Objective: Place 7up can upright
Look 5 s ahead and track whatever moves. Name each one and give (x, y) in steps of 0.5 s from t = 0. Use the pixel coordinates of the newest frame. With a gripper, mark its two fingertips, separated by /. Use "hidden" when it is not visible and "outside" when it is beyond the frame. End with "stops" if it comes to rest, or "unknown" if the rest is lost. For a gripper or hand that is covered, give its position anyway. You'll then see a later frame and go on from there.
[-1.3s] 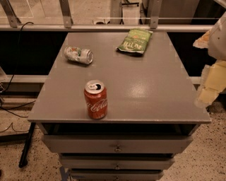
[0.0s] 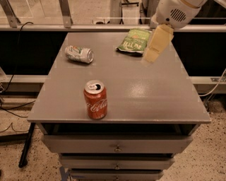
silver 7up can: (79, 55) (79, 55) (79, 55) (79, 55) (79, 55) (79, 55) (79, 55) (79, 55) (82, 53) (86, 45) (92, 37)
robot gripper with yellow fingers: (145, 65)/(150, 25) (135, 62)/(142, 25) (103, 54)/(118, 23) (85, 56)/(101, 29) (66, 59)/(84, 34) (55, 63)/(75, 39) (60, 70)/(80, 45) (68, 66)/(80, 49) (74, 61)/(82, 47) (77, 52)/(85, 40) (81, 43)/(89, 31)

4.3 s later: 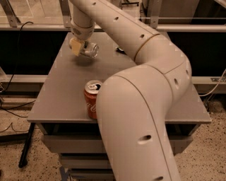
silver 7up can: (84, 48) (90, 40) (96, 33) (100, 32) (103, 37) (106, 44) (106, 52) (106, 58) (108, 60) (111, 62) (112, 62)
robot gripper with yellow fingers: (76, 55)/(84, 42) (79, 46)/(88, 34) (83, 38)/(90, 27) (88, 35)/(94, 25) (92, 41)/(97, 28) (96, 50)/(100, 35) (97, 58)/(101, 42) (98, 64)/(102, 48) (100, 65)/(104, 50) (102, 66)/(106, 52) (106, 77)/(112, 49)

